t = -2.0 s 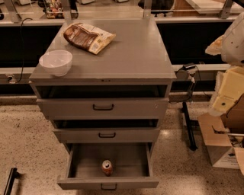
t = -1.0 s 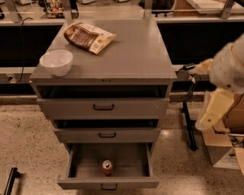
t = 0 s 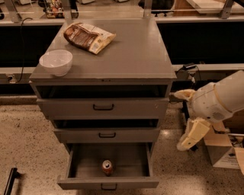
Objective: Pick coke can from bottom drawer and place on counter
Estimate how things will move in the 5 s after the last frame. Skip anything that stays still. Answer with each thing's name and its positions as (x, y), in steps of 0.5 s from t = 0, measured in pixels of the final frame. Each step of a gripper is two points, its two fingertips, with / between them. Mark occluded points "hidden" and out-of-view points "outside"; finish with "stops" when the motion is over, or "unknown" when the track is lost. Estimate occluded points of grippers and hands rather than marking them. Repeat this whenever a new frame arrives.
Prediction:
robot gripper with yellow fingers: (175, 94)/(180, 148) (156, 115)/(160, 160) (149, 119)/(152, 163) (143, 124)/(145, 167) (132, 134)/(132, 175) (124, 138)/(121, 177) (117, 135)/(113, 173) (115, 138)/(108, 173) (113, 140)/(106, 174) (112, 143)/(105, 176) (111, 148)/(105, 179)

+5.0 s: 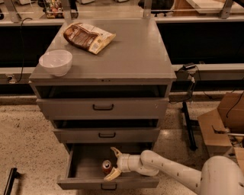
red coke can: (107, 168) (107, 168) (107, 168) (107, 168) (107, 168) (108, 167) (109, 166) (116, 162) (123, 158) (131, 152) (141, 141)
robot gripper with yellow fingers: (111, 148)/(105, 179) (111, 153)/(106, 177) (109, 156)/(105, 173) (106, 157)/(103, 171) (104, 157)/(102, 171) (105, 158)/(103, 170) (106, 157)/(104, 168) (112, 153)/(111, 165) (119, 149)/(118, 162) (125, 143)/(130, 158) (135, 133)/(143, 149)

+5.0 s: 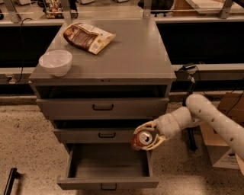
red coke can: (141, 141) (148, 124) (148, 115) (145, 109) (141, 103) (133, 90) (124, 77) (132, 62) (141, 52) (141, 56) (141, 58)
robot gripper with yellow fingers: (135, 133)/(143, 149) (140, 116)/(150, 132) (139, 106)/(149, 122) (135, 100)/(145, 116) (132, 93)/(141, 109) (123, 79)/(132, 95) (115, 64)/(124, 80) (124, 47)/(130, 62) (136, 36)/(136, 49) (135, 41)/(134, 50) (135, 43)/(133, 50)

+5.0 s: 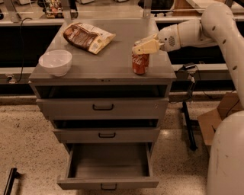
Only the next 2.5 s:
robot gripper with yellow fingers: (135, 43)/(133, 50) (135, 43)/(133, 50) (133, 44)/(131, 51) (134, 43)/(130, 54) (135, 37)/(132, 55) (135, 32)/(135, 54)

